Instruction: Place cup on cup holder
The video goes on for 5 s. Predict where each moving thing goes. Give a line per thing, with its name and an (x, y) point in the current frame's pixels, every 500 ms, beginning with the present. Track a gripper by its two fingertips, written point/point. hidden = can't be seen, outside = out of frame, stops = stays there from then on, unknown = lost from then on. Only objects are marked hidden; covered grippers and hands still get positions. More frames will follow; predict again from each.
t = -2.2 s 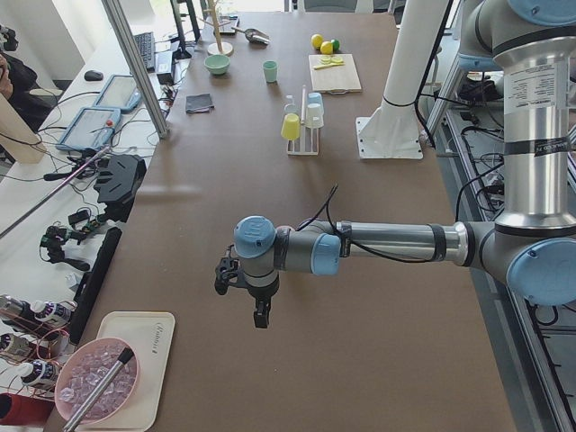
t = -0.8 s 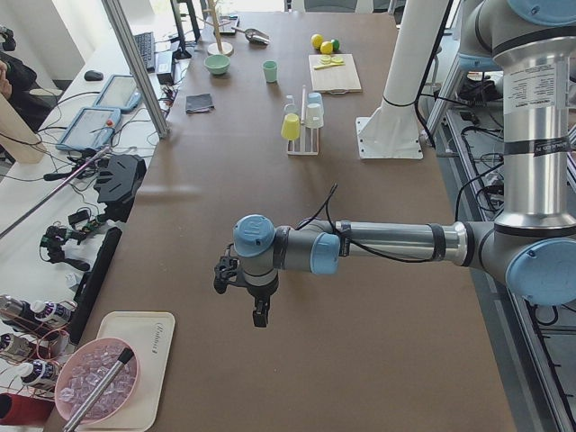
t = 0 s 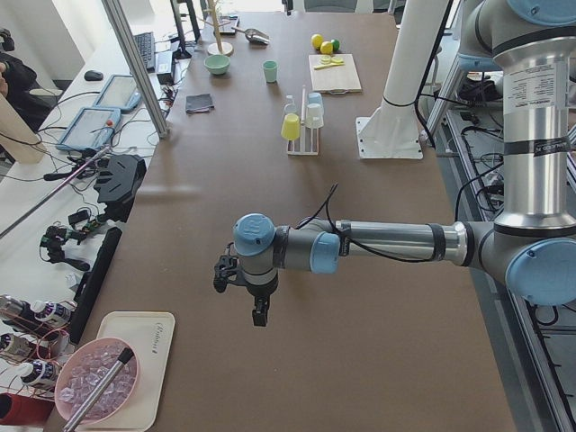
robot's left gripper: (263, 321)/(268, 290) (263, 321)/(268, 290) (263, 321)/(268, 290) (264, 322)/(269, 290) (264, 322)/(269, 291) (264, 322)/(269, 291) (264, 322)/(269, 290) (254, 313)/(260, 282) (232, 279)/(240, 252) (228, 239)/(237, 216) (235, 232)/(244, 210)
robot's right gripper: (289, 17)/(284, 7) (289, 24)/(283, 14) (286, 30)/(277, 19) (287, 42)/(276, 31) (286, 50)/(274, 39) (285, 50)/(273, 39) (285, 52)/(273, 41) (284, 59)/(270, 49) (278, 64)/(262, 57) (277, 66)/(260, 61) (276, 68)/(259, 65)

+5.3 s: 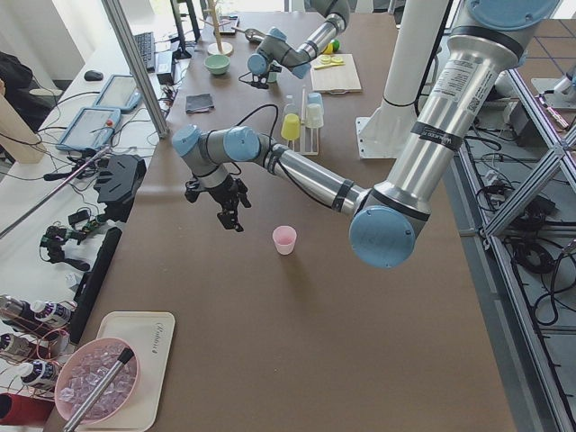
robot's left gripper: (241, 231)/(249, 209) (254, 228)/(263, 208) (254, 231)/(265, 211) (264, 238)/(275, 218) (271, 243)/(282, 224) (276, 246)/(287, 227) (276, 250)/(288, 231) (279, 254)/(292, 235) stops
robot's right gripper: (277, 70)/(260, 67) (276, 73)/(260, 71) (278, 74)/(261, 74) (278, 75)/(262, 74) (279, 74)/(263, 74) (280, 72)/(264, 71) (281, 71)/(265, 70) (279, 70)/(267, 70) (275, 68)/(264, 67) (271, 63)/(260, 61) (271, 58)/(259, 56)

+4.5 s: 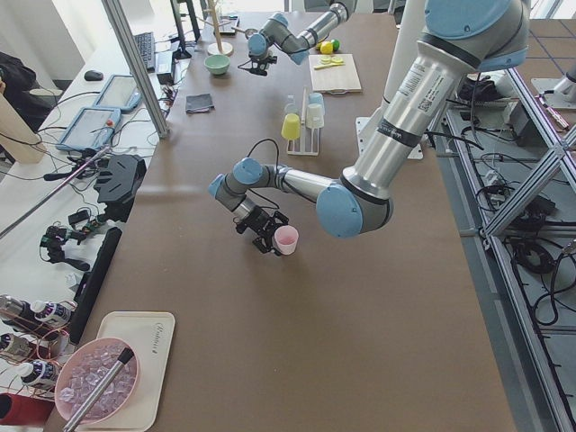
pink cup: (286, 239) (286, 239) (286, 239) (286, 239) (281, 234) (269, 225) (265, 214) (261, 204) (250, 197) (239, 189) (232, 177)
green cup: hidden hidden hidden hidden hidden (267, 58) (267, 58) (268, 57) (273, 61) (278, 64) (284, 69)
robot's left gripper: (281, 255)/(293, 237) (283, 256)/(295, 238) (284, 257)/(295, 239) (286, 255)/(295, 242) (281, 251)/(290, 238) (265, 242)/(275, 227) (259, 234)/(269, 219) (256, 222)/(268, 209) (239, 220)/(252, 208) (221, 221)/(234, 211) (214, 182)/(226, 171)
robot's right gripper: (272, 64)/(260, 62) (271, 58)/(259, 56) (274, 59)/(262, 58) (275, 56)/(262, 57) (274, 60)/(262, 60) (275, 63)/(262, 63) (275, 65)/(262, 64) (274, 67)/(260, 64) (274, 64)/(261, 61) (276, 68)/(264, 67) (287, 76)/(275, 76)

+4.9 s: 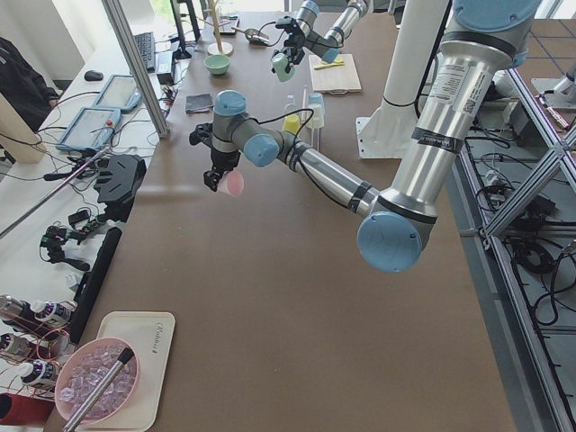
pink cup: (230, 184) (240, 150) (254, 126) (269, 108) (285, 90) (301, 90) (313, 92) (315, 94) (316, 96) (314, 98) (313, 99)
green cup: (283, 67) (288, 79) (289, 84) (287, 86) (285, 87) (287, 89) (288, 92) (290, 97) (291, 103) stops
robot's left gripper: (214, 190)/(226, 179) (218, 150)/(229, 137) (230, 122)/(243, 111) (247, 100)/(261, 90) (274, 91)/(288, 82) (293, 91)/(307, 85) (305, 89)/(319, 84) (307, 95)/(321, 90) (307, 97)/(320, 92) (305, 98)/(318, 93) (302, 98)/(315, 94)
robot's right gripper: (285, 73)/(272, 73) (293, 86)/(281, 86) (288, 92)/(277, 91) (286, 97)/(274, 95) (288, 98)/(276, 96) (290, 98)/(278, 97) (290, 98)/(279, 96) (291, 98)/(279, 96) (294, 98)/(279, 96) (295, 99)/(279, 96) (290, 89)/(274, 87)

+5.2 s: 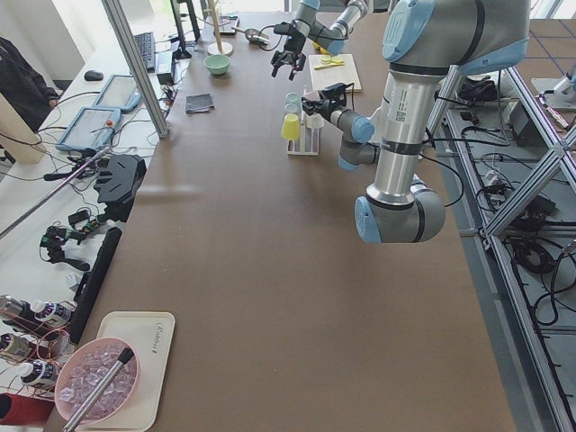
pink cup: (312, 100) (312, 104) (312, 108) (313, 113) (314, 119) (315, 124) hidden hidden hidden hidden (316, 127)
robot's left gripper: (302, 99)/(315, 95) (302, 103)/(314, 99) (301, 107)/(314, 102) (302, 109)/(314, 105) (301, 109)/(318, 102) (295, 99)/(312, 93) (278, 90)/(296, 85) (250, 102)/(268, 96) (236, 134)/(254, 127) (229, 168)/(246, 159) (228, 194)/(244, 181)
robot's right gripper: (288, 81)/(273, 78) (285, 67)/(271, 65) (271, 39)/(265, 34) (278, 23)/(280, 17) (292, 18)/(295, 12) (290, 16)/(292, 10) (281, 14)/(283, 7) stops

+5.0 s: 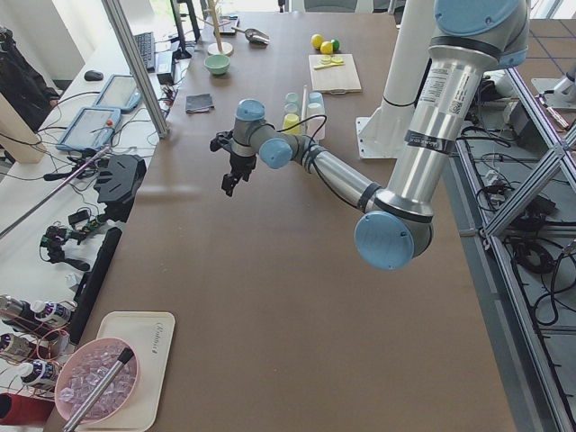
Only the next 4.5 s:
robot's left gripper: (229, 196)/(244, 182) (227, 222)/(239, 205) (228, 269)/(238, 245) (256, 311)/(261, 281) (266, 328)/(271, 296) (266, 321)/(271, 289) (272, 312)/(275, 280) (277, 316)/(279, 283) (280, 325)/(281, 292) (278, 325)/(280, 292)

